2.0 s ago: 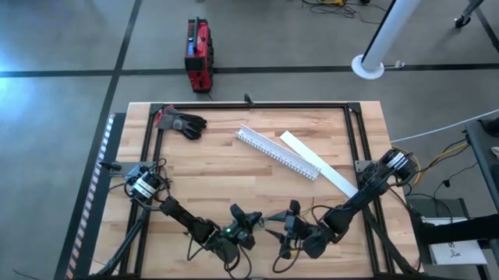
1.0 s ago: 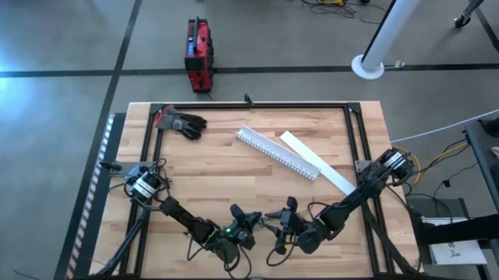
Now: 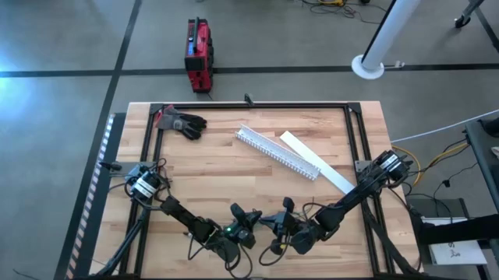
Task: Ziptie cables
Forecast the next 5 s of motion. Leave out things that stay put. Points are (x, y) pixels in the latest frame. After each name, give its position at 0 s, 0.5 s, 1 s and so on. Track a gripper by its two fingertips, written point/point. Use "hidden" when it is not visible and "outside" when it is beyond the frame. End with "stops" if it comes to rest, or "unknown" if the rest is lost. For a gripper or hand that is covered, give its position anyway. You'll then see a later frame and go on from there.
bundle of cables: (254, 225) (254, 225) (254, 225) (254, 225) (255, 218) (256, 216) stops
black zip tie: (260, 221) (261, 219) (263, 216) (264, 216) (265, 210) stops
left gripper: (261, 212)/(262, 214) (259, 218)/(260, 222) (257, 229)/(258, 238) (258, 222)/(260, 233) (261, 218)/(266, 227) (261, 213)/(264, 221) (263, 212)/(265, 218) stops

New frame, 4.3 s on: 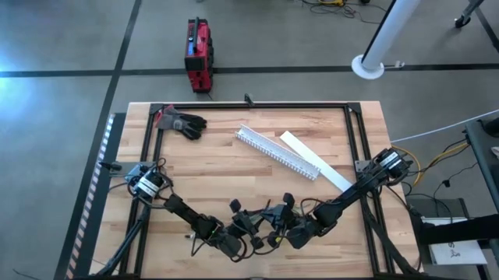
black zip tie: (267, 208) (269, 209) (269, 209) (270, 209) (270, 209) (270, 210) (270, 210) (271, 213) (273, 219) stops
right gripper: (260, 212)/(260, 215) (261, 211)/(261, 215) (264, 212)/(264, 218) (266, 214)/(266, 220) (268, 215)/(267, 223) (266, 215)/(264, 223) (266, 215)/(264, 221) (270, 217)/(269, 220) (278, 220)/(277, 224) (284, 223)/(286, 232) (290, 220)/(293, 230)

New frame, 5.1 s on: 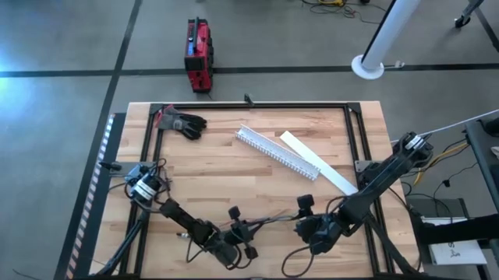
black zip tie: (270, 220) (268, 223) (271, 220) (274, 217) (276, 215) (280, 215) (282, 217) (285, 222) (285, 223) (285, 226) (282, 229)
left gripper: (263, 222)/(264, 224) (262, 225)/(264, 226) (266, 222)/(267, 224) (269, 220)/(271, 222) (272, 219)/(274, 220) (276, 219)/(278, 221) (279, 221)/(280, 222) (282, 225)/(283, 227) (282, 226)/(282, 228) (283, 231)/(283, 233) (281, 232)/(282, 234)
right gripper: (292, 219)/(294, 230) (283, 207)/(285, 216) (281, 211)/(282, 218) (279, 215)/(280, 219) (280, 215)/(280, 219) (283, 216)/(283, 221) (287, 216)/(287, 222) (284, 223)/(285, 228) (289, 228)/(290, 232) (285, 232)/(287, 239) (284, 236)/(286, 247)

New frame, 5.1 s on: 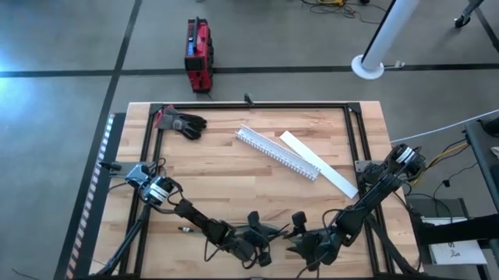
right gripper: (284, 237)/(286, 249) (281, 235)/(283, 246) (279, 233)/(279, 243) (276, 233)/(276, 239) (274, 233)/(275, 236) (276, 233)/(277, 235) (278, 233)/(278, 237) (280, 235)/(281, 241) (281, 236)/(283, 245) (276, 232)/(278, 240) (274, 231)/(276, 237)

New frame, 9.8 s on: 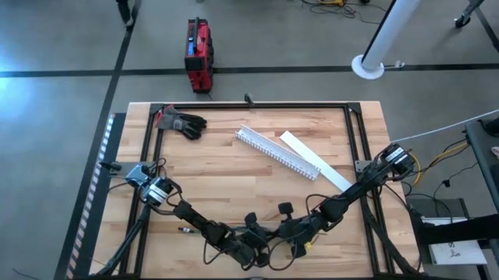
black zip tie: (275, 232) (278, 231) (278, 233) (278, 233) (278, 232) (283, 228) (286, 229) (288, 236) stops
left gripper: (278, 232)/(278, 234) (278, 230)/(278, 233) (278, 232)/(279, 234) (279, 231)/(280, 233) (279, 230)/(280, 233) (280, 228)/(281, 231) (278, 229)/(278, 233) (271, 231)/(269, 242) (261, 235)/(261, 245) (272, 230)/(267, 242) (275, 225)/(274, 236)
right gripper: (272, 232)/(273, 234) (277, 230)/(278, 233) (277, 231)/(278, 233) (277, 231)/(278, 233) (277, 231)/(278, 233) (285, 225)/(286, 227) (288, 225)/(290, 229) (287, 222)/(290, 233) (281, 226)/(283, 236) (283, 226)/(284, 234) (284, 226)/(285, 233)

